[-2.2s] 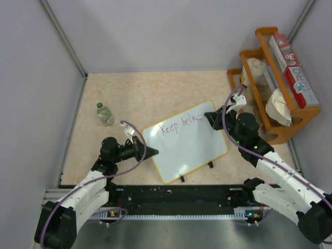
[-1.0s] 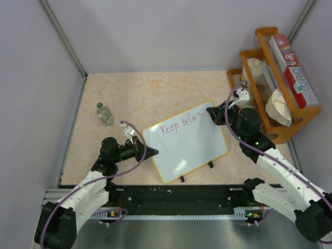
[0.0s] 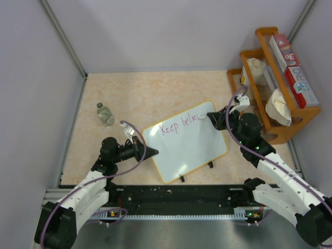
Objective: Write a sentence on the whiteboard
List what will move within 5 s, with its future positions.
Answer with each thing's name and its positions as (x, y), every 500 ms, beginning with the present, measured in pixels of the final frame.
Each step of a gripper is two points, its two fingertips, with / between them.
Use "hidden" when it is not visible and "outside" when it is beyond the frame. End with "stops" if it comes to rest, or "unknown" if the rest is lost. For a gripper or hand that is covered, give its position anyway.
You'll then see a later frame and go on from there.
white marker with magenta cap: (212, 114) (212, 112) (213, 108) (214, 108) (213, 109) (215, 111) (215, 107) (213, 106) (214, 106) stops
robot's right gripper: (209, 113)/(210, 113) (209, 111)/(210, 111) (211, 107)/(211, 107) (212, 107)/(213, 106) (211, 108)/(212, 108) (212, 112)/(213, 112) (214, 104)/(215, 104) (211, 105)/(211, 105) (213, 106)/(214, 106) stops

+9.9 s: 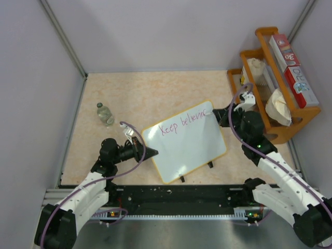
white marker with magenta cap: (217, 110) (217, 108) (218, 106) (219, 110) (219, 115) (218, 119) (217, 120) (213, 126) (199, 135) (187, 140) (182, 140)
robot's right gripper: (215, 110)/(216, 110) (216, 109)/(217, 109) (216, 106)/(217, 106) (217, 110)/(218, 110) (217, 115)/(218, 115) (214, 118)/(215, 118) (216, 117)/(217, 117) (210, 125)/(211, 125) (194, 136)/(195, 135) (181, 143)/(182, 142) (177, 139)/(178, 138)

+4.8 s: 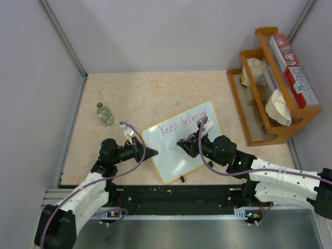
robot's right gripper: (178, 142)/(179, 141) (176, 138)/(176, 137) (175, 139)/(176, 138) (175, 140)/(176, 140) (177, 143)/(178, 142) (174, 144)/(175, 143) (176, 139)/(177, 138) (177, 139)/(178, 138) (177, 138)/(178, 138) (178, 138)/(179, 137) (183, 135)/(184, 135)

